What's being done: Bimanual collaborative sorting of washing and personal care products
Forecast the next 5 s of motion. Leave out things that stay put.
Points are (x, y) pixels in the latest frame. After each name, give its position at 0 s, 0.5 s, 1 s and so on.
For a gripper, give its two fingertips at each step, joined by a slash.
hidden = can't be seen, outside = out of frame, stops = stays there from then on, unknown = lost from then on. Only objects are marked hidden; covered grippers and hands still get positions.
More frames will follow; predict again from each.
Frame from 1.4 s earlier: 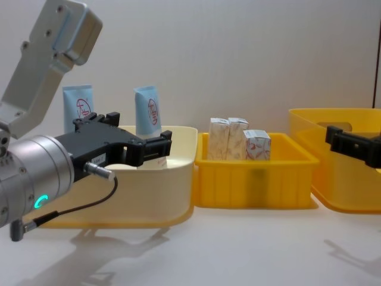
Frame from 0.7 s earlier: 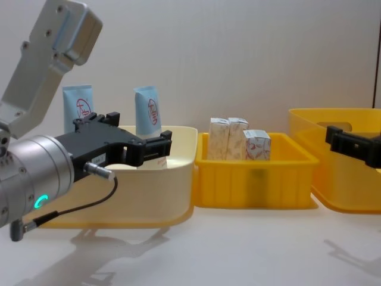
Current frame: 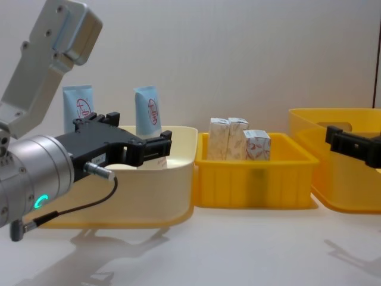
right gripper: (329, 135)/(380, 136) (310, 129)/(356, 129) (290, 123)/(332, 121) (270, 122)/(309, 118) (251, 127)/(289, 121) (242, 129)/(281, 124) (235, 131)/(276, 127) (235, 135)/(275, 130) (235, 139)/(275, 132) (236, 142)/(272, 135) (239, 142)/(266, 136)

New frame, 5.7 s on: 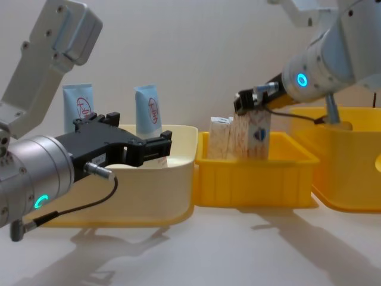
white carton with red pattern: (252, 130) (271, 66) (325, 52) (379, 38) (379, 86) (379, 134) (379, 163) stops
left gripper: (168, 142)/(115, 120) (168, 142)/(115, 120) (168, 142)/(115, 120) (168, 142)/(115, 120) (168, 141)/(115, 120) (168, 141)/(115, 119) (169, 141)/(118, 119) (169, 141)/(122, 120) (168, 137)/(123, 118) (171, 132)/(128, 115) (176, 130)/(136, 115)
right gripper: (238, 107)/(263, 101) (258, 44)/(280, 38) (317, 30)/(330, 27) (376, 17)/(380, 16) (367, 33)/(380, 32) (358, 50)/(380, 49) (353, 60)/(380, 60) stops

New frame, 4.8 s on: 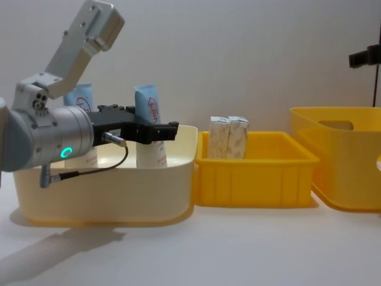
blue and white tube: (151, 141) (151, 141) (153, 141) (154, 140) (153, 139) (156, 126) (169, 69) (178, 30) (180, 19) (182, 8) (182, 7)
left gripper: (175, 130)/(133, 114) (177, 129)/(140, 116) (171, 126)/(149, 117) (167, 123)/(155, 118) (168, 122)/(155, 116) (171, 108)/(158, 102) (185, 45)/(171, 40) (193, 6)/(179, 2) (194, 3)/(180, 1) (195, 1)/(180, 0) (195, 0)/(180, 0)
right gripper: (351, 61)/(380, 60) (351, 61)/(380, 60) (351, 61)/(380, 60) (351, 61)/(380, 60) (351, 61)/(380, 60) (351, 60)/(380, 59) (350, 56)/(380, 52) (341, 50)/(374, 42) (320, 41)/(355, 27) (300, 32)/(337, 12) (268, 31)/(304, 10)

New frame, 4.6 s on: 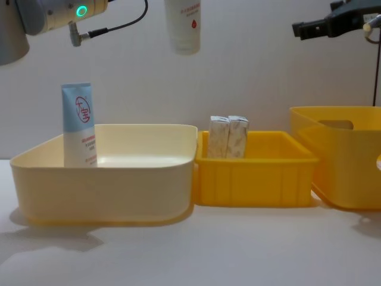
blue and white tube: (183, 6) (182, 7) (181, 8) (180, 8) (180, 10) (177, 11) (175, 12) stops
left gripper: (195, 0)/(180, 0) (194, 0)/(180, 0) (194, 0)/(179, 0) (193, 0)/(178, 0) (192, 0)/(177, 0) (190, 0)/(175, 0) (187, 0)/(172, 0) (185, 0)/(171, 0) (185, 0)/(170, 0) (187, 0)/(168, 0) (191, 0)/(164, 0)
right gripper: (296, 30)/(333, 9) (261, 31)/(296, 11) (226, 32)/(259, 12) (191, 32)/(222, 14) (177, 36)/(208, 15) (167, 38)/(198, 18) (157, 41)/(188, 22) (152, 42)/(181, 24) (151, 41)/(175, 27) (152, 41)/(172, 29) (153, 41)/(171, 30)

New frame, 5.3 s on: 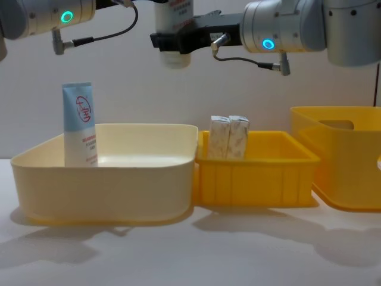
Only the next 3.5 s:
blue and white tube: (174, 12) (221, 6) (273, 2) (320, 6) (342, 19) (347, 45) (327, 108) hidden
right gripper: (154, 41)/(170, 31) (202, 28)/(219, 20) (256, 22)/(272, 14) (303, 30)/(320, 23) (326, 50)/(344, 44) (333, 76)/(351, 71) (334, 91)/(360, 86) (335, 96)/(364, 91)

